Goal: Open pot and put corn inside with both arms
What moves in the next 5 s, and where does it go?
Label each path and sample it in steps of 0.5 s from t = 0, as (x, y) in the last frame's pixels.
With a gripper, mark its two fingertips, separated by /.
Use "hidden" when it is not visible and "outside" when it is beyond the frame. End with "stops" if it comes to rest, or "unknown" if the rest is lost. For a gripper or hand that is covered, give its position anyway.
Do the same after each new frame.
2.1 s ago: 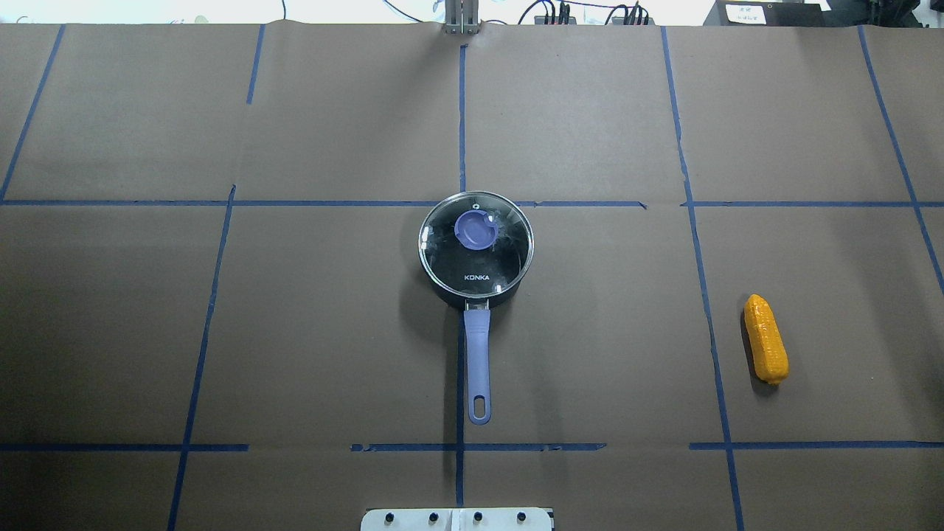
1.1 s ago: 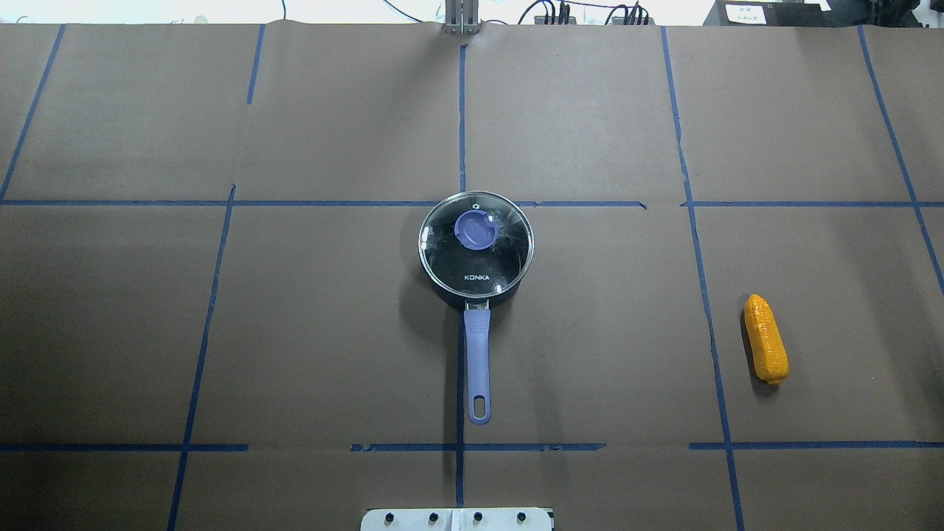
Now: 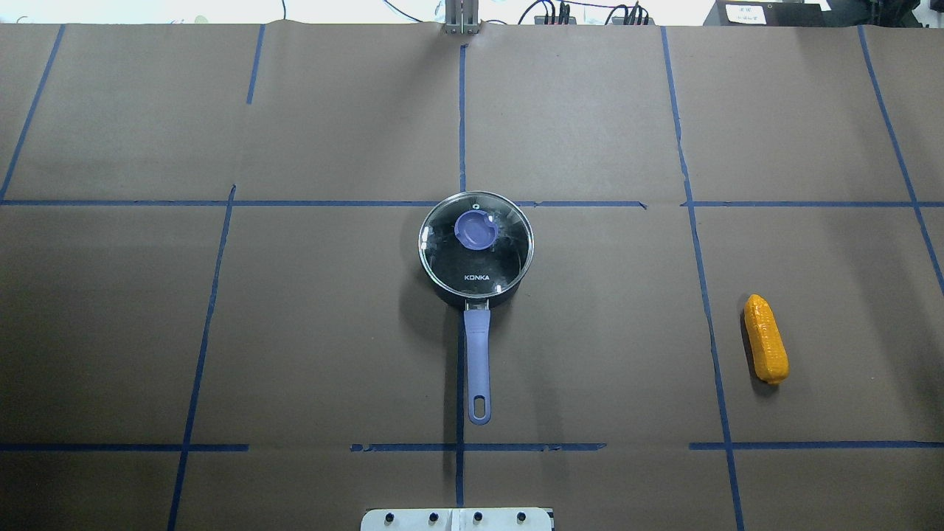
robot's left gripper: outside outside/(17, 200) (94, 211)/(176, 214) (246, 219)/(328, 220) (380, 225)/(453, 223) (437, 225)/(504, 222) (441, 220)/(504, 218) (441, 224)/(501, 222) (443, 237)/(502, 236) (453, 242)/(499, 240) (456, 233)/(498, 230)

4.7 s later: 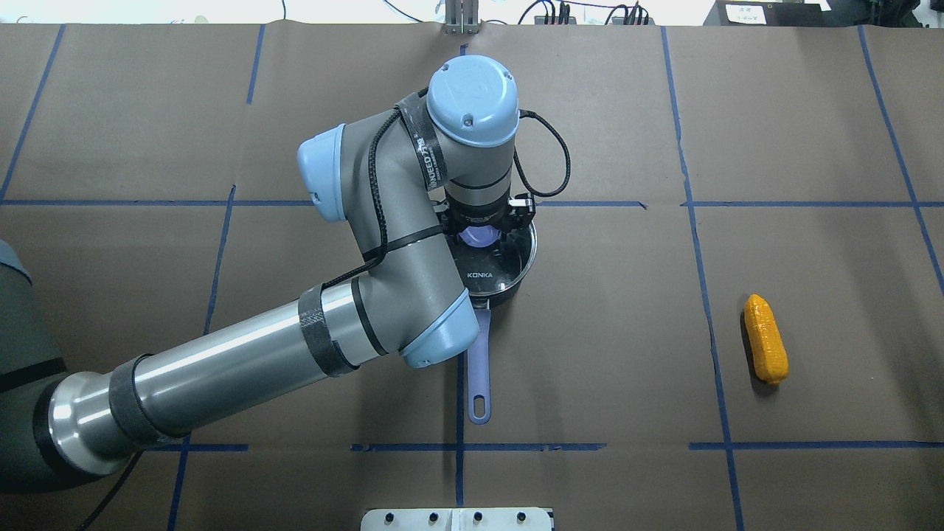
glass lid with blue knob: (478, 240) (470, 235) (422, 233) (360, 238) (318, 250) (301, 261) (295, 270) (300, 275) stops
robot's left gripper: (456, 240)/(498, 237) (446, 231)/(490, 228) (377, 229)/(422, 227) (309, 237)/(353, 236) (283, 249)/(327, 249) (271, 257)/(315, 257) (266, 269)/(307, 269) (272, 275)/(311, 275) (265, 271)/(321, 271) (251, 270)/(311, 269) (227, 262)/(293, 258)
robot's right gripper: outside outside outside outside (923, 174)/outside (855, 196)/(906, 202) (789, 231)/(843, 235) (770, 246)/(824, 248) (767, 248)/(821, 251) (743, 271)/(797, 273) (731, 311)/(785, 313)

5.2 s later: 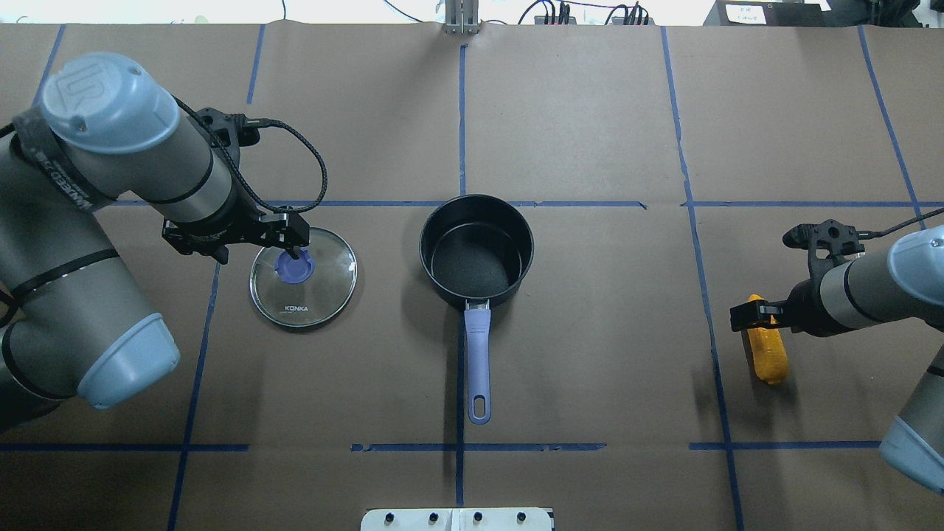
yellow corn cob: (765, 339) (765, 339) (766, 338) (741, 320) (687, 286) (634, 251) (554, 232) (505, 231) (482, 245) (468, 257) (468, 257)
robot's left gripper: (223, 256)/(291, 252) (210, 233)/(279, 225) (195, 221)/(265, 211) (146, 194)/(221, 189) (52, 161)/(133, 166) outside/(47, 185) outside outside outside outside outside
robot's right gripper: (732, 322)/(786, 323) (732, 342)/(786, 342) (737, 345)/(785, 344) (746, 338)/(768, 338) (727, 302)/(751, 303) (629, 254)/(655, 255) (534, 237)/(560, 240) (485, 233)/(510, 237) (471, 235)/(500, 239) (452, 228)/(513, 237) (504, 195)/(567, 202)

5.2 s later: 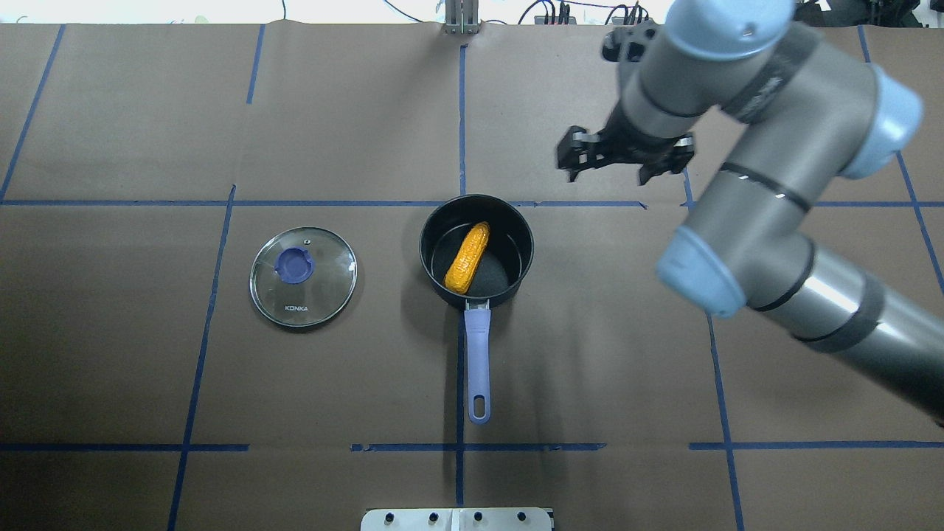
robot's right gripper: (542, 184)/(605, 189) (683, 150)/(746, 146) (831, 145)/(890, 139) outside outside outside outside outside stops

